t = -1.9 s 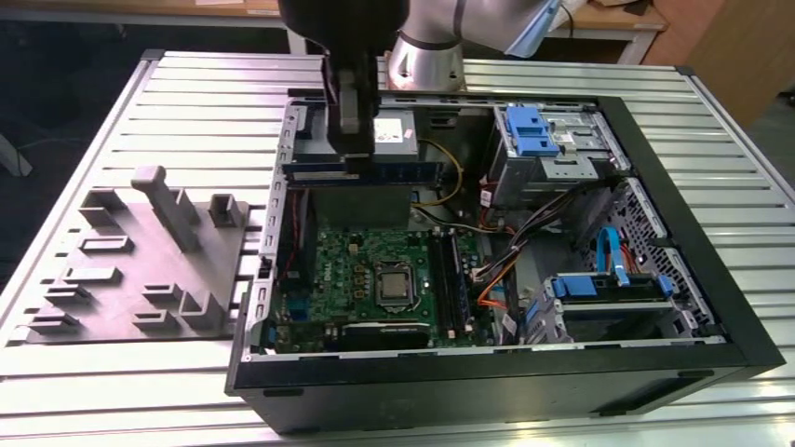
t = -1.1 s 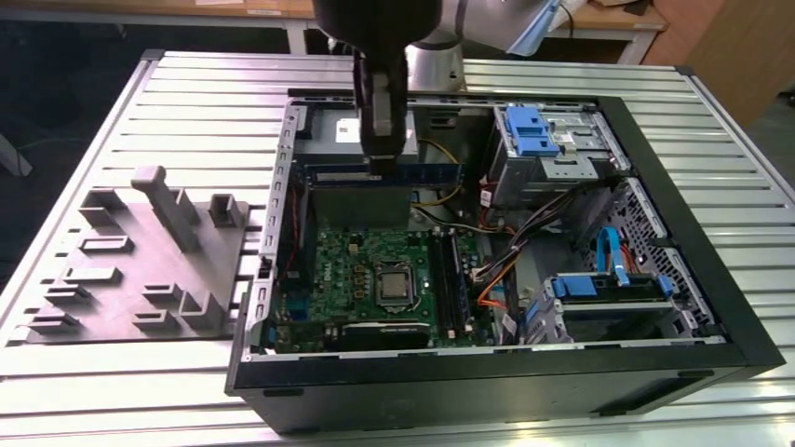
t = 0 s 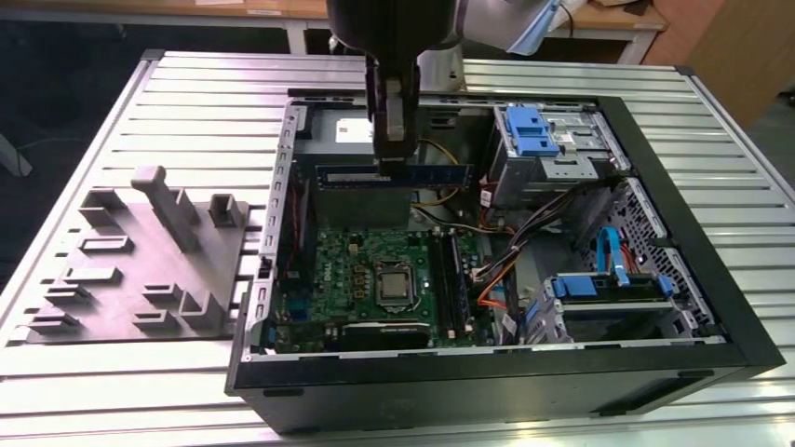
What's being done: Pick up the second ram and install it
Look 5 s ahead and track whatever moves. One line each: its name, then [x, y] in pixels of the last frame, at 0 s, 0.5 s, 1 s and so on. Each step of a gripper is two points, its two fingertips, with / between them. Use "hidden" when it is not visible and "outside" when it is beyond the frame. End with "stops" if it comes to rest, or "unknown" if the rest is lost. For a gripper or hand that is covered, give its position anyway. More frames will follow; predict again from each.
blue RAM stick: [393, 178] [393, 178] [391, 180] [391, 186] [391, 192] [393, 197] [393, 202] [393, 208] [393, 212] [394, 216] [395, 220]
gripper: [391, 170]/[391, 172] [391, 170]/[391, 171] [390, 176]/[390, 177] [390, 182]/[390, 183] [390, 188]/[390, 190] [391, 194]/[391, 195] [391, 199]/[391, 200] [390, 204]/[390, 206] [392, 209]/[392, 210] [394, 212]/[394, 213] [394, 217]/[394, 218]

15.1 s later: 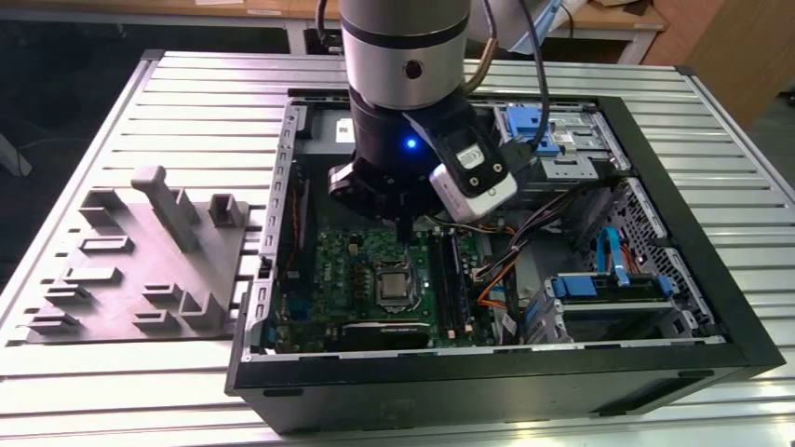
blue RAM stick: [405, 240] [405, 240] [407, 241] [414, 244] [422, 247] [430, 250] [438, 253] [443, 256] [449, 258] [452, 261] [453, 264]
gripper: [405, 235]/[403, 235] [405, 235]/[403, 236] [405, 235]/[404, 236] [412, 236]/[410, 236] [422, 237]/[420, 237] [430, 240]/[428, 240] [433, 243]/[432, 243] [437, 246]/[436, 246] [443, 248]/[442, 248] [448, 249]/[446, 249] [448, 252]/[447, 253]

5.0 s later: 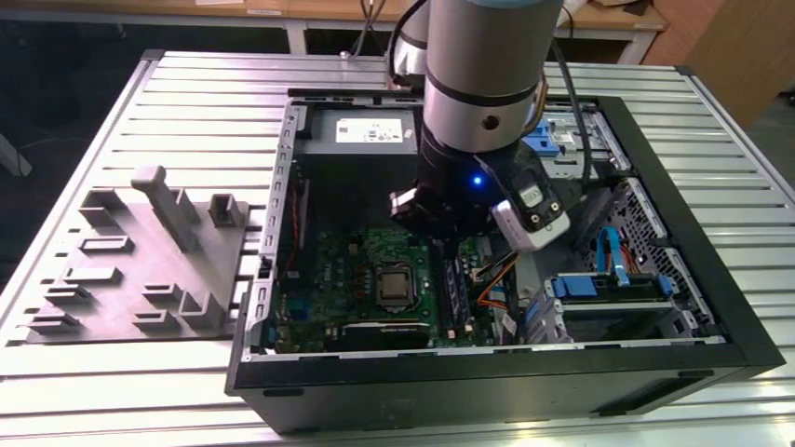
blue RAM stick: [453, 264] [452, 267] [452, 269] [453, 270] [452, 272] [452, 274] [451, 276] stops

